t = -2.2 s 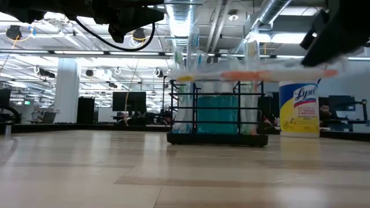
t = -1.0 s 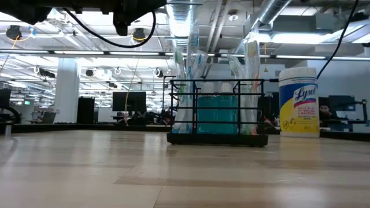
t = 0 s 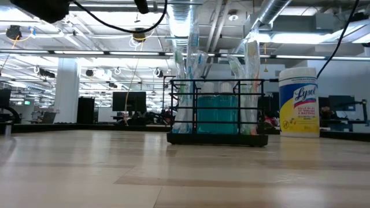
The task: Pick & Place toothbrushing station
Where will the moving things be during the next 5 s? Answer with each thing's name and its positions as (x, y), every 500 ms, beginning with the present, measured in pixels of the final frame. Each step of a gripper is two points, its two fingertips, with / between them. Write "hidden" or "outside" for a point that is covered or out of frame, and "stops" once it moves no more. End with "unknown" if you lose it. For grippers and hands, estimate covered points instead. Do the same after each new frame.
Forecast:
wrapped orange and white toothbrush: hidden hidden hidden hidden hidden hidden hidden (203, 6) (193, 11) (180, 21) (178, 33)
robot's left gripper: outside outside outside outside outside outside outside outside outside (179, 1)/(179, 1) (185, 12)/(185, 11)

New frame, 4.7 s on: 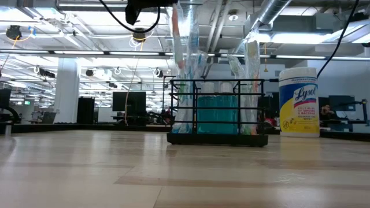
wrapped orange and white toothbrush: (176, 27) (179, 37) (182, 48) (184, 56) (185, 62) (183, 69) (182, 77) (182, 81) stops
robot's left gripper: (178, 4)/(178, 4) (187, 17)/(187, 17) (188, 20)/(188, 20) (193, 35)/(193, 34) (192, 47)/(192, 47) (193, 49)/(193, 49) (187, 62)/(187, 62) (188, 60)/(191, 56) (186, 48)/(192, 40) (185, 34)/(190, 25) (185, 32)/(189, 23)
robot's right gripper: outside outside outside outside outside outside outside outside outside outside/(244, 4) (239, 20)/(241, 24)

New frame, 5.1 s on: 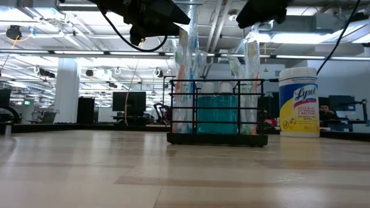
wrapped white and peach toothbrush: hidden hidden hidden hidden hidden hidden hidden hidden (250, 131) (250, 125) (251, 106)
robot's right gripper: (238, 22)/(239, 27) (230, 42)/(234, 46) (232, 57)/(236, 61) (226, 81)/(231, 84) (232, 107)/(238, 108) (236, 121)/(242, 123) (236, 128)/(243, 130) (232, 134)/(243, 136) (238, 135)/(239, 136) (236, 127)/(236, 127) (232, 103)/(232, 103)

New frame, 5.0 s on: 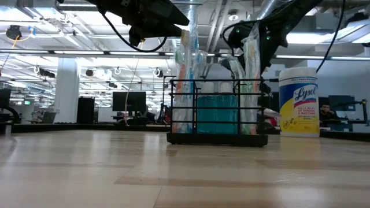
wrapped white and peach toothbrush: (251, 106) (250, 93) (247, 81) (243, 68) (239, 52) (238, 42) (239, 43) (241, 40) (243, 43) (245, 47) (248, 51)
robot's left gripper: (184, 33)/(188, 24) (184, 34)/(188, 25) (181, 42)/(185, 34) (182, 40)/(186, 32) stops
robot's right gripper: (232, 103)/(232, 103) (230, 87)/(230, 87) (230, 63)/(230, 63) (229, 42)/(229, 42) (226, 28)/(226, 28) (226, 17)/(226, 17) (227, 17)/(227, 17) (229, 14)/(229, 14) (240, 6)/(240, 6) (250, 16)/(250, 16) (240, 21)/(240, 21)

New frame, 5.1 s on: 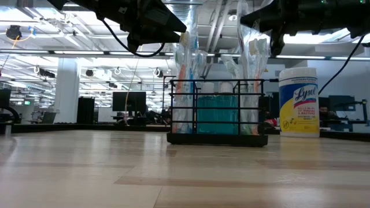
wrapped white and peach toothbrush: (248, 52) (248, 57) (247, 57) (253, 44) (250, 56) (249, 61) (249, 62) (249, 69) (250, 77) (250, 83) (250, 83)
robot's right gripper: (240, 21)/(240, 21) (239, 28)/(239, 28) (238, 29)/(238, 29) outside (239, 26)/(239, 26) (239, 28)/(239, 28) (239, 31)/(239, 31) (249, 28)/(249, 28) (248, 46)/(248, 46) (250, 58)/(250, 58) (248, 64)/(248, 64)

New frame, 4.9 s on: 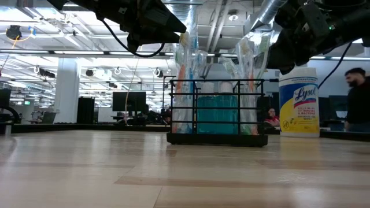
robot's left gripper: (182, 40)/(186, 31) (182, 40)/(186, 31) (182, 40)/(186, 31) (182, 40)/(186, 31) (182, 40)/(186, 31) (183, 38)/(186, 29) (188, 26)/(191, 17) (189, 24)/(192, 13) stops
robot's right gripper: (248, 65)/(248, 65) (249, 67)/(249, 67) (250, 67)/(249, 71) (255, 56)/(255, 60) (256, 52)/(257, 56) (247, 65)/(249, 69) (237, 82)/(240, 85) (226, 104)/(230, 107) (227, 120)/(231, 123) (225, 122)/(230, 126) (222, 121)/(229, 126)

